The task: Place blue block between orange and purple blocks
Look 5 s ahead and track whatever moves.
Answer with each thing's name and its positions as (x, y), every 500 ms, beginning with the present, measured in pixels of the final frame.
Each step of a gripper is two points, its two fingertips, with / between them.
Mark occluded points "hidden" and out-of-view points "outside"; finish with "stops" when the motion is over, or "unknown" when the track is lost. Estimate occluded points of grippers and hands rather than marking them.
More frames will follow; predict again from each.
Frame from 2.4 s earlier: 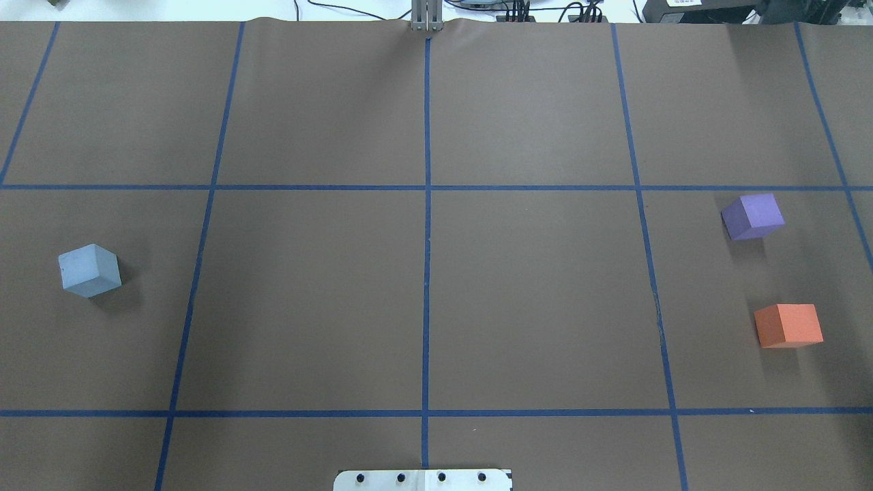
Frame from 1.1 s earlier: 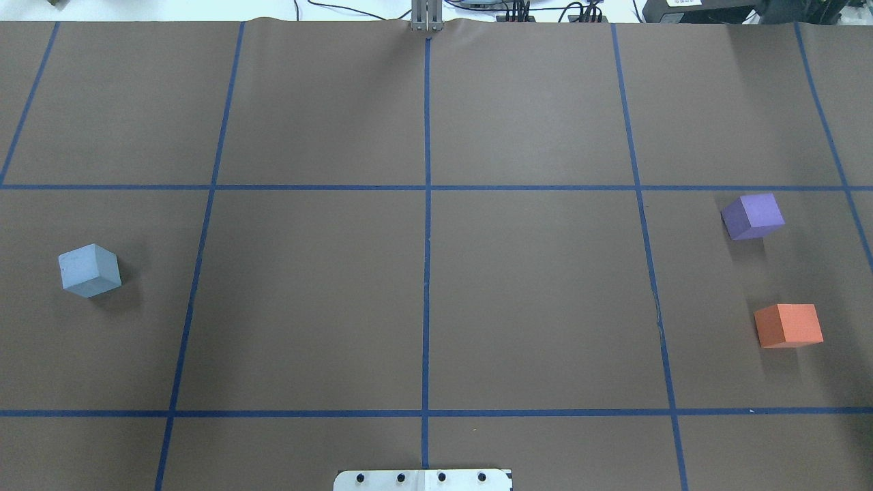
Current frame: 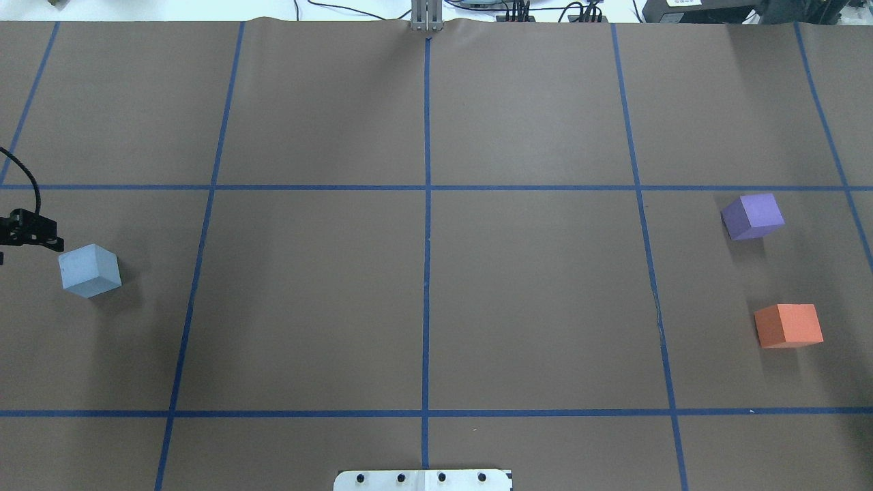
light blue block: (90, 270) (90, 270) (90, 270) (91, 270) (161, 233) (293, 208) (386, 223) (425, 246) stops
robot's left gripper: (3, 259)/(59, 247) (57, 269)/(111, 260) (58, 277)/(112, 269) (73, 283)/(118, 277) (141, 249)/(173, 245) (273, 216)/(304, 215) (390, 234)/(420, 239) (410, 254)/(439, 259) (401, 243)/(450, 252) (316, 178)/(371, 192) (122, 118)/(176, 141)
robot's right gripper: outside outside outside outside outside outside outside outside outside outside (752, 202)/(803, 204)

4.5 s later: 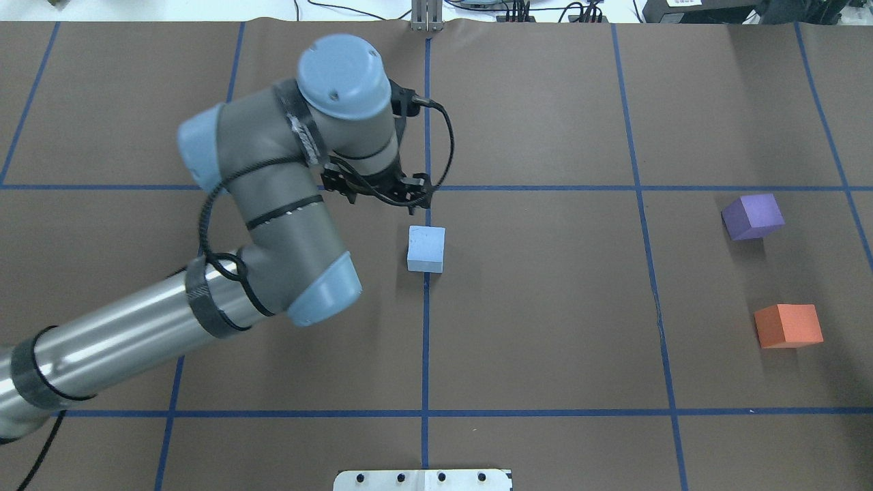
light blue block: (426, 248) (426, 248) (426, 248) (426, 248) (426, 248) (426, 248) (426, 248) (428, 243) (483, 217) (567, 185) (699, 207)
robot's left gripper: (327, 183)/(381, 196) (138, 120)/(192, 142) outside outside outside outside outside outside outside outside outside
robot's right gripper: outside (762, 202)/(813, 203) (614, 212)/(669, 218) (491, 247)/(549, 248) (419, 248)/(473, 250) (409, 248)/(460, 249) (405, 255)/(454, 257) (415, 256)/(445, 257) (434, 231)/(465, 232) (543, 201)/(576, 200) (690, 223)/(725, 221)

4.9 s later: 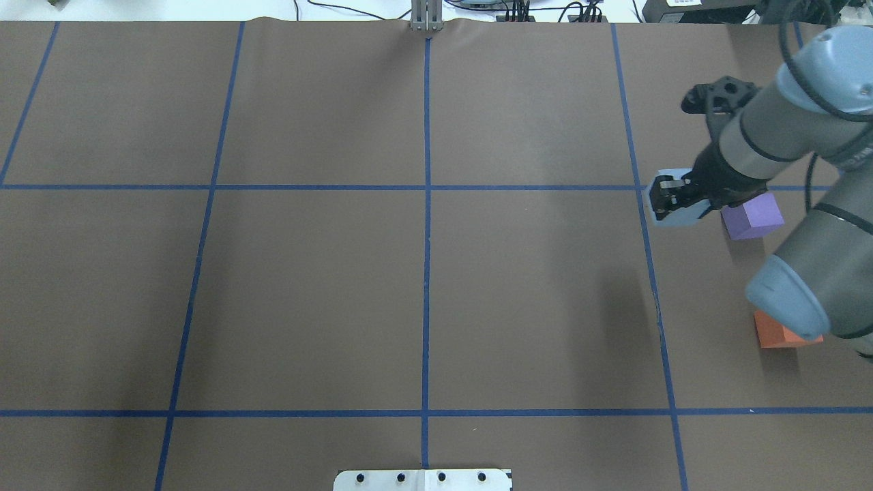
light blue block: (678, 198) (759, 233) (768, 247) (771, 258) (773, 264) stops
robot's right gripper: (655, 214)/(690, 212) (749, 251)/(783, 249) (758, 258)/(788, 259) (755, 271)/(784, 271) (759, 280)/(793, 279) (753, 273)/(801, 272) (823, 252)/(872, 247) outside outside stops

